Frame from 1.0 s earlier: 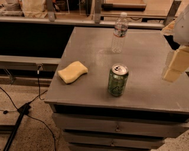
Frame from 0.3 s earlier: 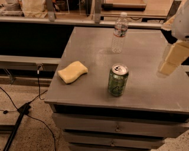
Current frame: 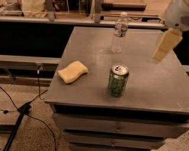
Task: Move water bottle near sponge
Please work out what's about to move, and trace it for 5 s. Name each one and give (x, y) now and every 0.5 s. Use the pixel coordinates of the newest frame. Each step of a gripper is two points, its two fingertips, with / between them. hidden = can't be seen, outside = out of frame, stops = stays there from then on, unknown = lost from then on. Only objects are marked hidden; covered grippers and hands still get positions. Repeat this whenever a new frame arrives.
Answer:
clear plastic water bottle: (120, 33) (120, 33) (120, 33) (120, 33) (120, 33) (120, 33) (119, 33) (118, 33) (120, 33) (123, 31) (118, 31)
robot gripper with yellow fingers: (154, 61)/(159, 17) (141, 42)/(151, 5) (129, 35)/(144, 5) (124, 37)/(135, 14) (120, 40)/(126, 23) (115, 40)/(120, 24) (110, 40)/(116, 24) (109, 38)/(114, 26) (113, 36)/(116, 30) (116, 33)/(119, 27) (111, 34)/(114, 27)

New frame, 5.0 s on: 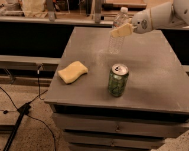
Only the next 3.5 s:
clear plastic water bottle: (118, 31) (110, 43) (101, 49) (97, 50) (95, 51) (97, 51) stops
robot gripper with yellow fingers: (111, 34)/(114, 27) (102, 46)/(106, 39) (93, 53)/(97, 45) (89, 55)/(93, 46) (87, 58)/(90, 43) (95, 62)/(95, 36) (101, 50)/(101, 19) (104, 38)/(106, 5)

